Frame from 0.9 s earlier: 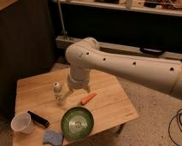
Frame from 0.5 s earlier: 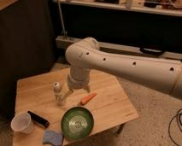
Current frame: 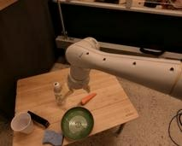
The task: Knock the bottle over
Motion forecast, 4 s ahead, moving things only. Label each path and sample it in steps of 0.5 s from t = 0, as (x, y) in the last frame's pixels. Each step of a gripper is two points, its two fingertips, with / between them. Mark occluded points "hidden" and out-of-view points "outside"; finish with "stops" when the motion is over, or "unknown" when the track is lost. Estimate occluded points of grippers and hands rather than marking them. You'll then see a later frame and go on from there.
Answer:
small white bottle: (59, 94) (59, 94) (59, 94) (59, 94) (59, 94) (59, 94) (59, 94) (59, 94) (63, 94)
robot's right gripper: (86, 92)/(63, 100) (86, 92)/(63, 100) (84, 93)/(61, 101) (68, 94)/(49, 107) (47, 94)/(41, 100) (33, 91)/(32, 92) (40, 93)/(39, 94) (45, 88)/(44, 88) (55, 88)/(54, 89)

